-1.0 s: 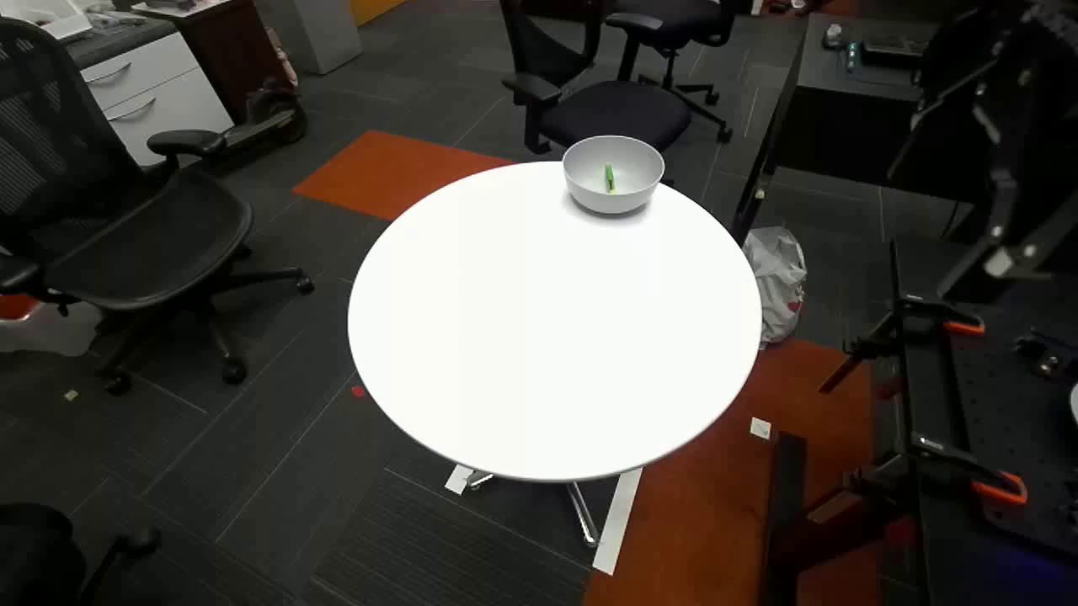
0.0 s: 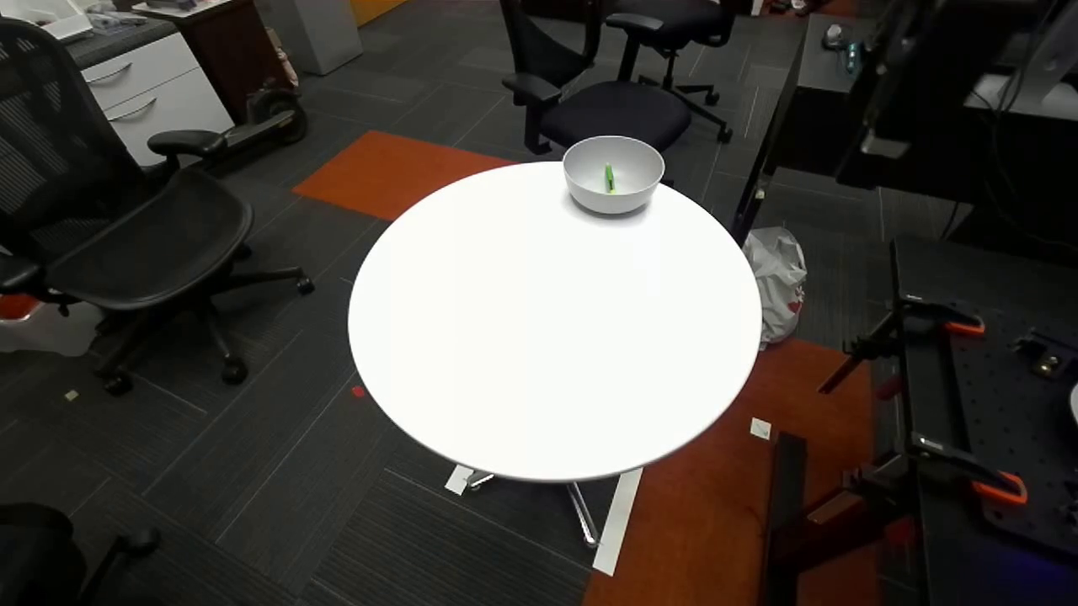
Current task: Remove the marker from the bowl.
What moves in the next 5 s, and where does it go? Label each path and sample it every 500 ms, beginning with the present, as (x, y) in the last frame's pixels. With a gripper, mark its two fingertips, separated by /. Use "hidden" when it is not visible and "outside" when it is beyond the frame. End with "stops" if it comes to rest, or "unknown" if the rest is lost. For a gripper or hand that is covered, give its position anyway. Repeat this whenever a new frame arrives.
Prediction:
green marker: (610, 182) (610, 182) (610, 182) (610, 182) (610, 182) (610, 182) (610, 182) (610, 182) (610, 180) (608, 169) (607, 159)
gripper: (858, 110)/(857, 185) (783, 25)/(731, 51) (699, 29)/(631, 40) (674, 74)/(610, 83) (680, 102)/(619, 112) (678, 105)/(618, 115) (666, 128)/(609, 137) (647, 148)/(594, 155) (640, 167)/(590, 172) (629, 180)/(600, 183) (613, 178)/(607, 179)

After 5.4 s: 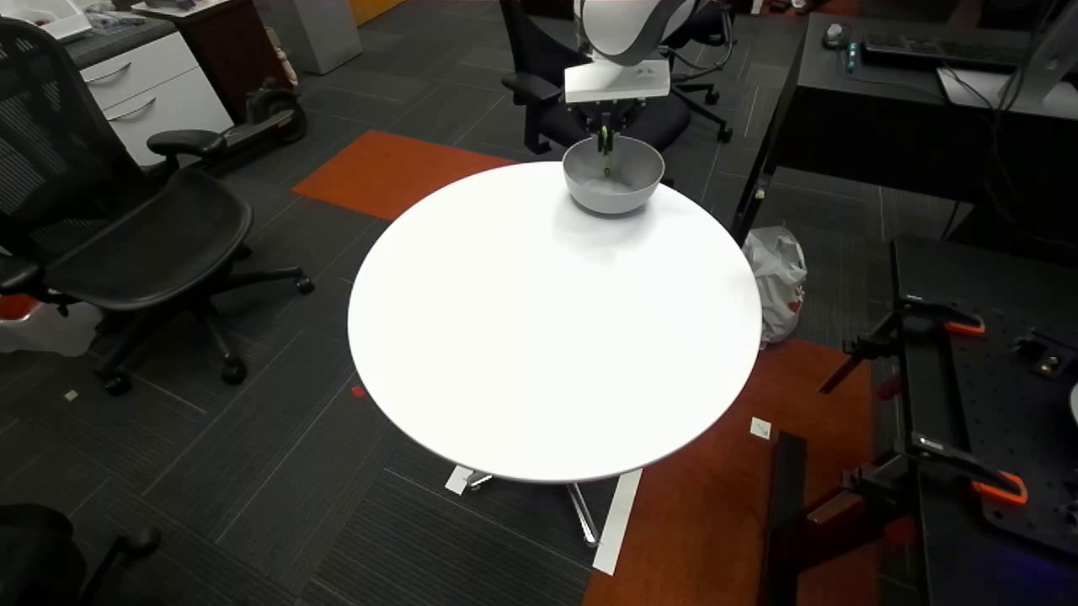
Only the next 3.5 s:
green marker: (606, 150) (631, 160) (655, 170) (693, 224) (686, 254) (672, 273) (659, 273) (659, 273)
gripper: (609, 146)/(602, 146) (616, 115)/(608, 116) (649, 158)/(641, 159) (689, 208)/(681, 209) (684, 239)/(676, 240) (677, 254)/(664, 254) (689, 220)/(643, 221) (692, 180)/(632, 178)

